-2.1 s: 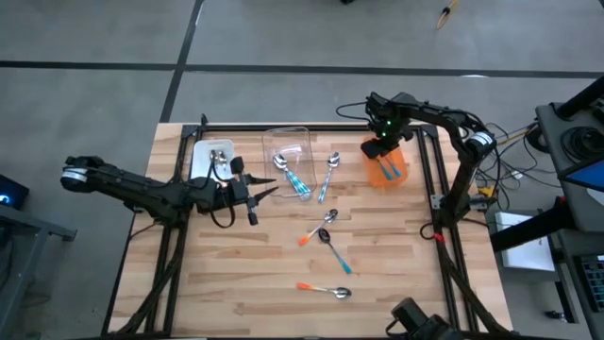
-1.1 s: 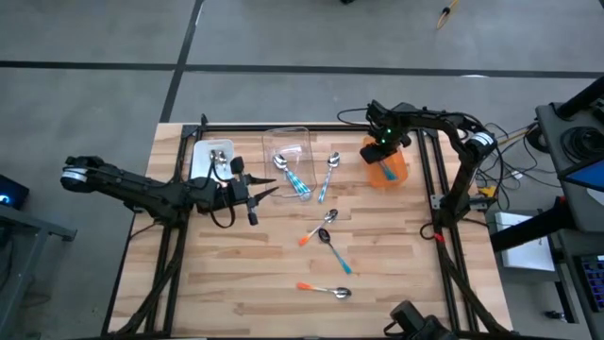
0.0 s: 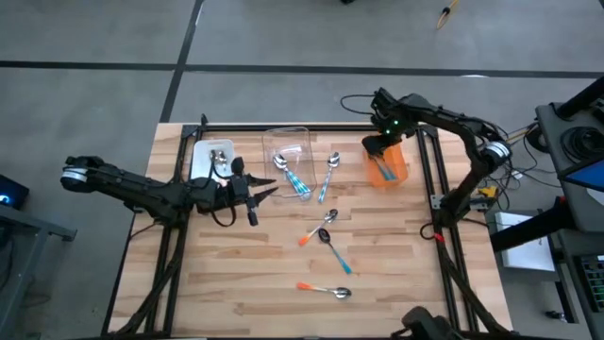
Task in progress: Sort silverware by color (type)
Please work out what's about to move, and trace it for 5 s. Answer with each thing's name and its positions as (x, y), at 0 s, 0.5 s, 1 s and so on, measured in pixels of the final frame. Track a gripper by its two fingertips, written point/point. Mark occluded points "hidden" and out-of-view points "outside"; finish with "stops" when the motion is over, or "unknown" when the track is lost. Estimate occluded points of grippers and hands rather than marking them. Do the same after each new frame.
robot's left gripper: (277, 181)/(278, 186) (280, 191)/(281, 196) (295, 206)/(296, 211) (305, 220)/(307, 225) (310, 231)/(311, 236) (312, 233)/(314, 238) (314, 233)/(316, 238) (311, 226)/(316, 237) (313, 224)/(317, 235) (315, 223)/(320, 234) (317, 227)/(321, 234)
robot's right gripper: (376, 151)/(381, 148) (368, 146)/(372, 143) (354, 169)/(356, 164) (346, 196)/(347, 191) (345, 222)/(346, 217) (341, 229)/(342, 224) stops

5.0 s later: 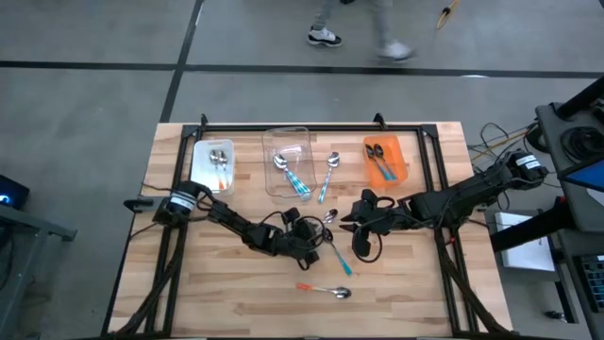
orange-handled spoon: (319, 228) (319, 227) (318, 227) (317, 224) (309, 213) (295, 206) (293, 212) stops
robot's left gripper: (317, 227)/(321, 234) (318, 229)/(319, 231) (318, 229)/(318, 229) (317, 224)/(317, 224) (308, 212)/(308, 212) (291, 200)/(291, 200) (282, 208)/(282, 209) (277, 220)/(277, 220) (286, 222)/(287, 223) (287, 211)/(292, 220) (289, 218)/(293, 227)
robot's right gripper: (339, 226)/(341, 222) (339, 226)/(340, 222) (339, 226)/(340, 222) (338, 227)/(339, 222) (338, 226)/(339, 222) (337, 226)/(338, 222) (337, 225)/(338, 220) (335, 218)/(336, 213) (334, 218)/(336, 214) (334, 213)/(335, 210) (334, 212)/(335, 208)

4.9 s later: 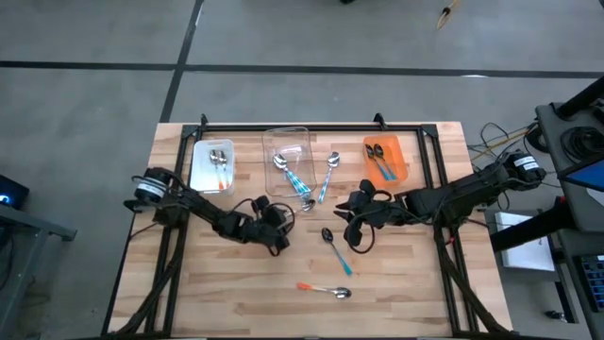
orange-handled spoon: (293, 215) (296, 218) (296, 218) (297, 220) (299, 224) (296, 225) (287, 212) (277, 198) (256, 186) (234, 174) (212, 161)
robot's left gripper: (288, 215)/(292, 224) (290, 223)/(294, 231) (297, 218)/(301, 226) (301, 215)/(305, 222) (302, 219)/(303, 219) (304, 224)/(304, 224) (302, 218)/(302, 218) (282, 197)/(282, 197) (250, 176)/(250, 176) (226, 160)/(226, 160) (216, 155)/(216, 155)
robot's right gripper: (334, 212)/(335, 208) (334, 212)/(335, 208) (334, 212)/(335, 208) (334, 212)/(335, 208) (334, 212)/(335, 209) (334, 212)/(335, 209) (334, 212)/(335, 209) (334, 212)/(335, 209) (332, 195)/(332, 194) (333, 136)/(333, 135) (338, 125)/(339, 124)

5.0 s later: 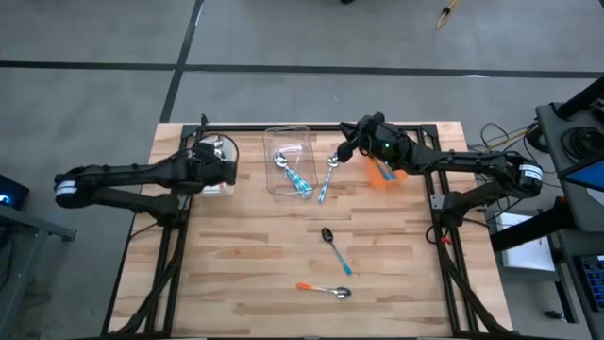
robot's left gripper: (216, 155)/(216, 155) (212, 153)/(212, 153) (211, 153)/(211, 153) (210, 156)/(210, 156) (210, 160)/(210, 160) (211, 164)/(211, 164) (212, 164)/(212, 164) (207, 164)/(207, 164) stops
robot's right gripper: (338, 125)/(339, 124) (338, 113)/(339, 113) (337, 99)/(338, 98) (331, 94)/(332, 93) (332, 93)/(333, 92) (333, 92)/(334, 92) (343, 97)/(343, 96) (343, 105)/(344, 104) stops

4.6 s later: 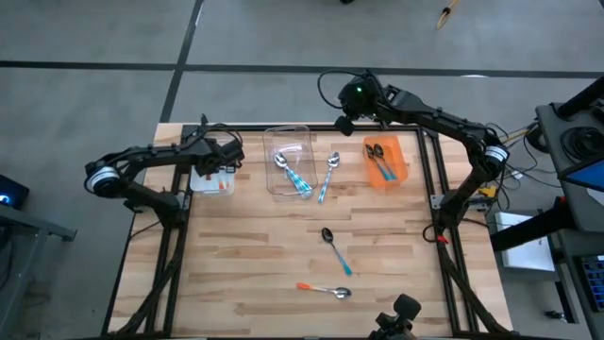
robot's left gripper: (207, 164)/(208, 164) (207, 164)/(208, 165) (216, 153)/(217, 153) (232, 146)/(233, 146) (248, 171)/(249, 172) (270, 207)/(270, 208) (257, 198)/(257, 199) (251, 205)/(251, 206) (245, 220)/(245, 221) stops
robot's right gripper: (343, 105)/(343, 105) (343, 106)/(343, 105) (346, 115)/(346, 114) (332, 142)/(333, 141) (324, 178)/(325, 177) (322, 214)/(323, 213) (328, 235)/(329, 235) (336, 247)/(337, 246) (333, 248)/(339, 242) (333, 249)/(339, 243) (330, 246)/(334, 242)

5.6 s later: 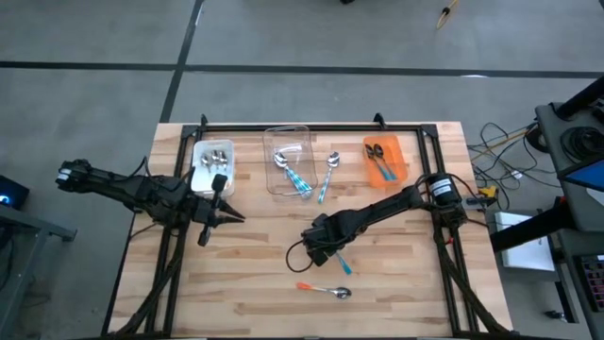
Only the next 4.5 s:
teal-handled spoon: (336, 250) (336, 250) (334, 249) (325, 243) (319, 226) (327, 204) (339, 191) (348, 173) (360, 156) (371, 150)
robot's left gripper: (245, 219)/(244, 220) (245, 219)/(244, 220) (245, 219)/(244, 220) (246, 211)/(246, 212) (246, 210)/(246, 211) (247, 205)/(247, 206) (247, 203)/(247, 204) (247, 201)/(247, 202) stops
robot's right gripper: (329, 249)/(333, 245) (332, 249)/(335, 247) (331, 247)/(331, 247) (320, 238)/(320, 238) (310, 221)/(310, 221) (319, 197)/(319, 197) (332, 185)/(332, 185) (342, 170)/(342, 170) (350, 152)/(350, 152) (369, 144)/(369, 144)

